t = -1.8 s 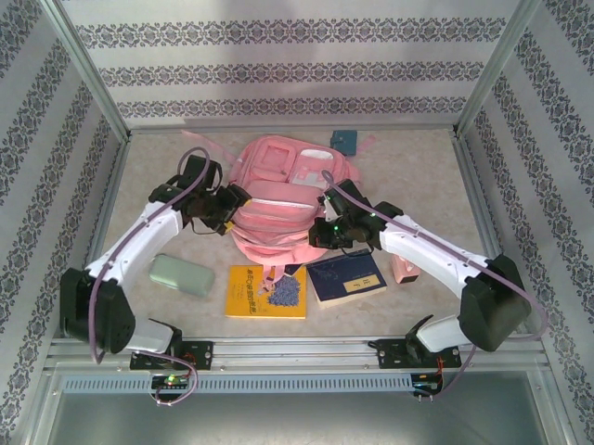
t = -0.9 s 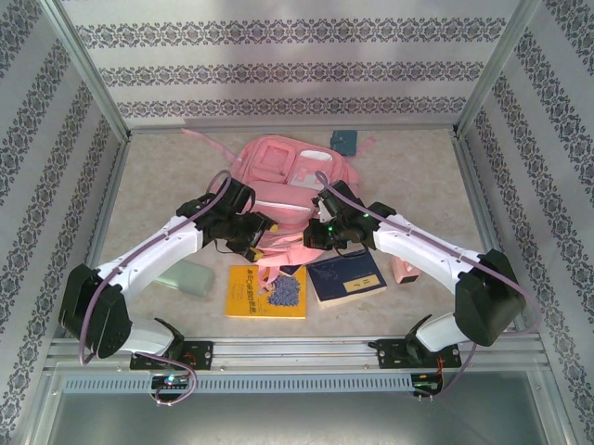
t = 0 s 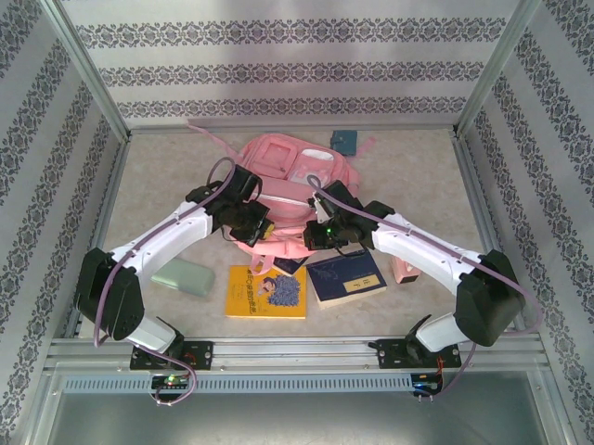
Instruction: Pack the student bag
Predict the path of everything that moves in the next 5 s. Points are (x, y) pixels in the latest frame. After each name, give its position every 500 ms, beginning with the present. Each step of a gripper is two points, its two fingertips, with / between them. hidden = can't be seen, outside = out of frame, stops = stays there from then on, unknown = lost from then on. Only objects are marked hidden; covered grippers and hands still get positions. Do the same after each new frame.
pink backpack: (291, 194) (278, 187) (265, 180) (248, 174) (212, 172) (232, 176) (234, 178) (235, 180) (233, 181) (237, 182) (240, 187)
robot's left gripper: (269, 231)/(270, 230) (250, 219)/(250, 219) (250, 215)/(250, 214) (217, 177)/(217, 176) (187, 167)/(187, 166) (244, 190)/(254, 170) (235, 157)/(257, 153) (235, 180)/(247, 179) (248, 193)/(250, 193) (249, 167)/(249, 167) (253, 150)/(253, 150)
robot's right gripper: (307, 241)/(308, 241) (324, 233)/(324, 233) (315, 207)/(334, 208) (306, 187)/(329, 187) (322, 212)/(344, 212) (330, 203)/(352, 207) (326, 208)/(347, 211) (328, 226)/(350, 228) (329, 229)/(351, 231) (325, 221)/(344, 224) (294, 190)/(304, 195)

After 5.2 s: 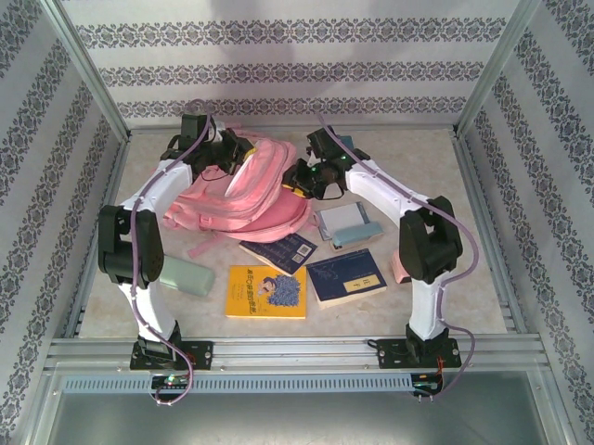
pink backpack: (239, 190) (237, 190) (236, 189) (234, 191) (233, 194) (230, 195) (227, 195) (226, 194) stops
robot's left gripper: (255, 150)/(255, 149) (254, 156)/(254, 156) (251, 151)/(251, 151) (246, 158)/(251, 149) (256, 174)/(272, 168) (256, 180)/(275, 183) (254, 178)/(264, 181) (256, 177)/(256, 177) (239, 161)/(239, 161) (242, 172)/(243, 172) (244, 175)/(244, 175)
robot's right gripper: (285, 185)/(293, 190) (272, 175)/(281, 185) (289, 178)/(289, 179) (272, 175)/(272, 175) (257, 169)/(258, 169) (258, 170)/(258, 171) (257, 169)/(257, 169) (259, 170)/(259, 170) (320, 138)/(336, 149) (337, 135)/(359, 140) (323, 136)/(334, 145)

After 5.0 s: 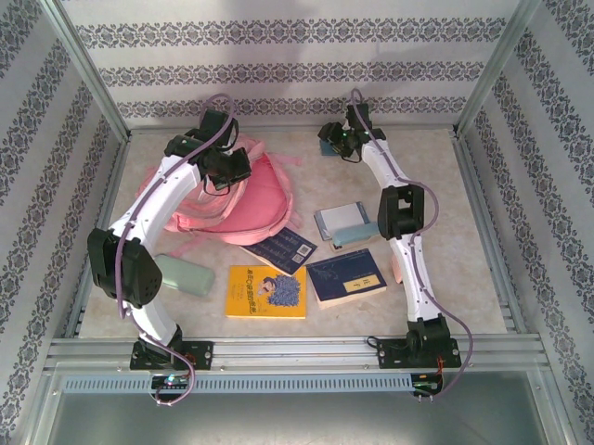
teal wallet: (337, 146) (353, 162) (368, 180) (367, 180) (367, 172) (366, 172) (365, 172) (364, 169) (364, 165) (349, 159) (306, 151)
robot's left gripper: (244, 175)/(244, 175) (243, 176)/(243, 176) (238, 179)/(239, 179) (237, 180)/(238, 180) (237, 180)/(237, 179) (236, 180)/(237, 180) (235, 180)/(236, 179) (235, 179)/(235, 179) (235, 179)/(235, 179) (226, 163)/(226, 163) (221, 154)/(221, 154)
robot's right gripper: (323, 136)/(334, 145) (340, 151)/(351, 162) (371, 166)/(384, 174) (361, 169)/(374, 188) (361, 166)/(371, 185) (364, 157)/(375, 181) (364, 164)/(370, 188) (365, 164)/(369, 180) (369, 172)/(370, 174) (373, 156)/(373, 157) (316, 157)/(316, 157)

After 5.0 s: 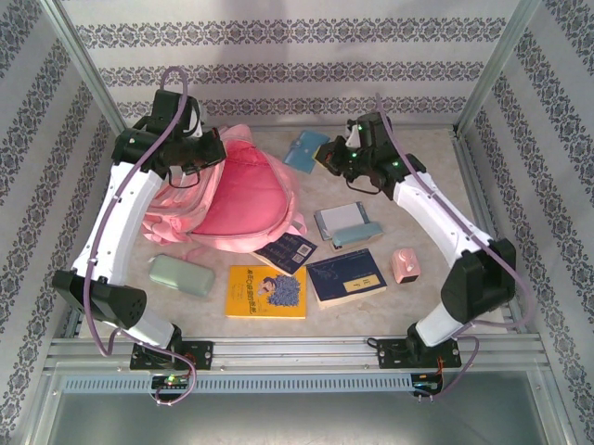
pink backpack: (220, 196) (224, 195) (226, 193) (223, 194) (221, 195) (219, 196) (220, 197) (220, 197) (221, 197) (226, 197) (234, 196)
teal wallet: (306, 151) (262, 173) hidden hidden hidden hidden hidden hidden hidden hidden hidden
light blue stapler: (357, 235) (357, 235) (357, 235) (357, 235) (357, 235) (356, 234) (358, 228) (362, 232) (366, 218) hidden hidden
robot's left gripper: (221, 154)/(221, 154) (225, 152)/(226, 152) (227, 148)/(227, 148) (224, 147)/(224, 147) (225, 154)/(225, 154) (222, 156)/(223, 155) (223, 157)/(223, 157) (223, 157)/(223, 157) (224, 158)/(224, 158) (229, 153)/(229, 153) (236, 143)/(236, 143)
robot's right gripper: (317, 157)/(317, 157) (273, 178)/(273, 179) (220, 173)/(238, 182) (285, 173)/(305, 178) (357, 222)/(374, 237) (365, 223)/(376, 241) (366, 216)/(375, 233) (367, 221)/(375, 237) (374, 220)/(379, 229) (345, 169)/(351, 178) (267, 168)/(276, 175)

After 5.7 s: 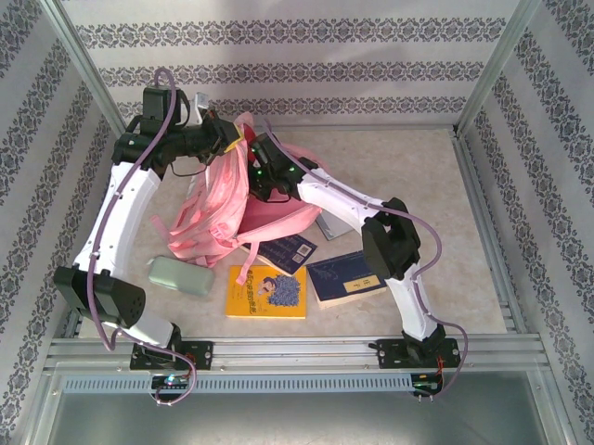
pink backpack: (245, 195) (243, 195) (244, 204) (245, 215) (246, 219) (246, 220) (247, 221) (247, 221) (255, 219) (265, 213) (265, 214)
pink pencil sharpener: hidden hidden (406, 265) (406, 265) (406, 265) (402, 265) (400, 265) (402, 266) (404, 235) (365, 175) (298, 176)
mint green case: (182, 275) (181, 276) (176, 281) (170, 285) stops
robot's left gripper: (241, 136)/(241, 136) (237, 137)/(237, 137) (248, 155)/(248, 155) (255, 173)/(256, 173) (259, 181)/(259, 181) (262, 183)/(262, 183) (264, 184)/(264, 184) (264, 184)/(264, 184) (262, 169)/(263, 169) (263, 152)/(263, 152) (259, 154)/(259, 154)
robot's right gripper: (225, 178)/(245, 190) (247, 163)/(270, 170) (337, 179)/(363, 181) (394, 241)/(431, 250) (390, 255)/(425, 263) (386, 261)/(415, 267) (387, 256)/(410, 268) (391, 265)/(407, 274) (395, 231)/(413, 240) (354, 177)/(372, 183) (286, 179)/(301, 184)

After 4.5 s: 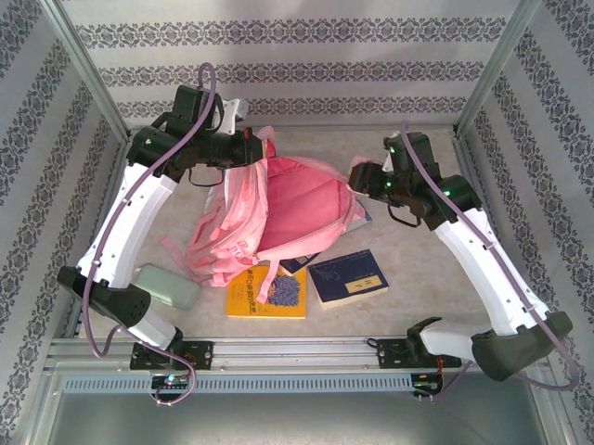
pink backpack: (265, 213) (265, 214) (262, 215) (256, 213) (239, 207) (228, 204) (220, 203) (213, 202) stops
pink pencil sharpener: (365, 175) (298, 176) (270, 200) hidden hidden hidden hidden hidden hidden hidden hidden
robot's left gripper: (263, 152)/(263, 152) (259, 154)/(259, 154) (258, 157)/(258, 157) (249, 152)/(249, 152) (230, 146)/(231, 146) (200, 127)/(202, 125) (244, 132)/(247, 130) (157, 179)/(182, 159) (133, 301)/(160, 270) (146, 310)/(170, 280) (152, 306)/(175, 278)
robot's right gripper: (355, 178)/(373, 184) (287, 178)/(302, 183) (247, 196)/(267, 206) (248, 183)/(271, 191) (244, 237)/(258, 215) (209, 305)/(216, 278) (241, 267)/(257, 245) (286, 229)/(312, 216) (319, 245)/(348, 235) (325, 245)/(354, 236) (321, 247)/(349, 238)

